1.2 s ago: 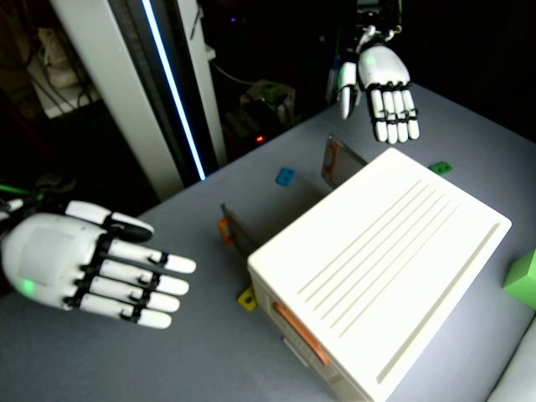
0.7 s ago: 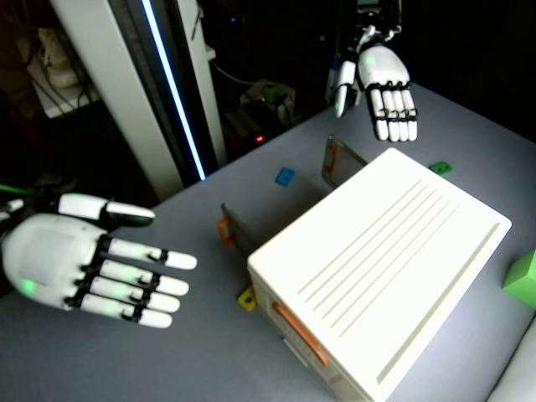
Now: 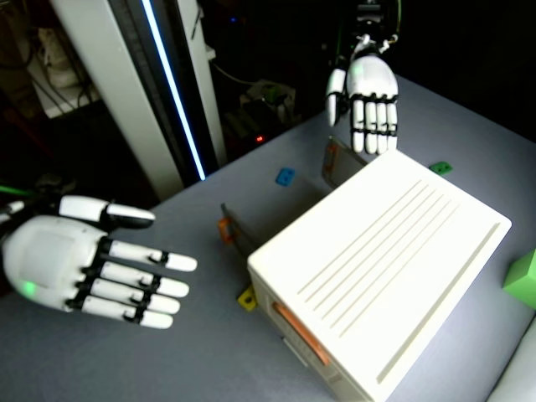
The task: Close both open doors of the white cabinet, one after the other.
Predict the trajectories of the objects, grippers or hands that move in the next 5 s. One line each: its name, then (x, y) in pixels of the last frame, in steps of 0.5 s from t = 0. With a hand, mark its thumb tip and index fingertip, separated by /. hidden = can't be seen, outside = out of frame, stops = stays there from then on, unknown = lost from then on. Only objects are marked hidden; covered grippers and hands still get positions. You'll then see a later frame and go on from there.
translucent cabinet door with orange handle: (344, 169) (343, 171) (338, 177) (333, 184) hidden hidden hidden hidden hidden hidden hidden
translucent cabinet door with orange handle: (240, 240) (240, 240) (240, 240) (240, 240) (240, 240) (240, 240) (240, 240) (245, 237) (250, 234) (253, 233) hidden
left robot hand: (154, 218)/(197, 265) (156, 219)/(198, 265) (155, 219)/(197, 265) (155, 219)/(197, 265) (157, 218)/(199, 263) (159, 215)/(202, 260) (162, 213)/(206, 256) (174, 206)/(222, 244) (187, 200)/(238, 232) (199, 194)/(252, 222) (211, 190)/(266, 214)
right robot hand: (332, 125)/(358, 152) (325, 127)/(353, 153) (318, 131)/(342, 158) (312, 135)/(332, 162) (308, 137)/(326, 166) (306, 138)/(323, 169) (304, 138)/(321, 172) (318, 132)/(344, 161) (332, 125)/(367, 150) (340, 121)/(380, 143) (339, 121)/(378, 144)

